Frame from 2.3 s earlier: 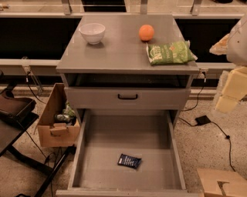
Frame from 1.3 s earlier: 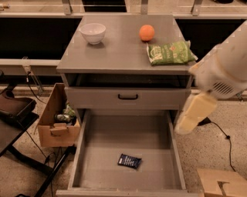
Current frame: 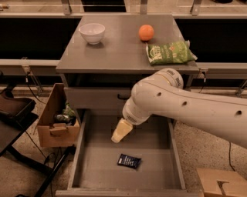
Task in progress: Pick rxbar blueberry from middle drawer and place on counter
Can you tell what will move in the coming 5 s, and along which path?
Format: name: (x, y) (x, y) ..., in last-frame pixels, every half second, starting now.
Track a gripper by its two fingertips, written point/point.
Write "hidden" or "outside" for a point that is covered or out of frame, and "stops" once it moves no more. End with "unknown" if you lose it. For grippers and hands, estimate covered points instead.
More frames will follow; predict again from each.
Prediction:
dark blue snack bar: (130, 162) (130, 162) (130, 162) (130, 162) (130, 162) (130, 162) (130, 162) (130, 162) (126, 155) (120, 146) (115, 137)
robot gripper with tan fingers: (114, 141)/(115, 133) (116, 152)/(117, 141) (117, 162)/(119, 148) (119, 170)/(122, 153) (122, 173)/(125, 154) (126, 175)/(129, 154) (128, 174)/(131, 156) (129, 169)/(131, 158) (126, 162)/(127, 152) (120, 154)/(122, 144) (115, 145)/(116, 135)

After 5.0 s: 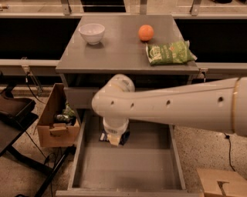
dark blue snack bar: (115, 137) (115, 121) (116, 105) (118, 87) (121, 66) (125, 45) (121, 42) (113, 47) (105, 53) stops
robot gripper with tan fingers: (115, 145)/(116, 135) (115, 129)/(116, 120) (115, 114)/(117, 104) (116, 96)/(118, 86) (120, 74)/(122, 65) (124, 52)/(125, 44) (121, 46)/(122, 39) (114, 48)/(114, 43) (108, 50)/(107, 46) (103, 55)/(106, 44) (112, 45)/(115, 35)

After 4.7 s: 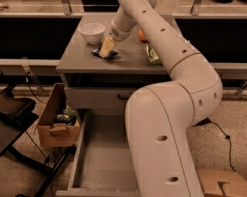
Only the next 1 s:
robot gripper with tan fingers: (102, 57)/(106, 44) (117, 39)/(120, 30) (132, 21)/(134, 16)

